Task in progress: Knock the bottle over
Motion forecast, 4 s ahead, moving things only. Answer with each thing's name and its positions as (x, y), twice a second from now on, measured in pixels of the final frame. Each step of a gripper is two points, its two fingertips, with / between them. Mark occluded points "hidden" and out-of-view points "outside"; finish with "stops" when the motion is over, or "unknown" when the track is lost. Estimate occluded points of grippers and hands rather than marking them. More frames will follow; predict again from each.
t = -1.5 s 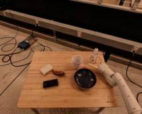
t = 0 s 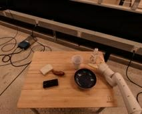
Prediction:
clear plastic bottle: (94, 57) (94, 57) (94, 57) (94, 57) (94, 56) (92, 55) (86, 53) (77, 51) (78, 49)
robot's right gripper: (97, 57)/(88, 65) (97, 57)/(88, 65) (99, 55)/(90, 63) (101, 53)/(91, 61) (98, 53)/(90, 62) (94, 52)/(86, 61) (91, 51)/(83, 61) (91, 50)/(84, 60) (93, 47)/(86, 57)

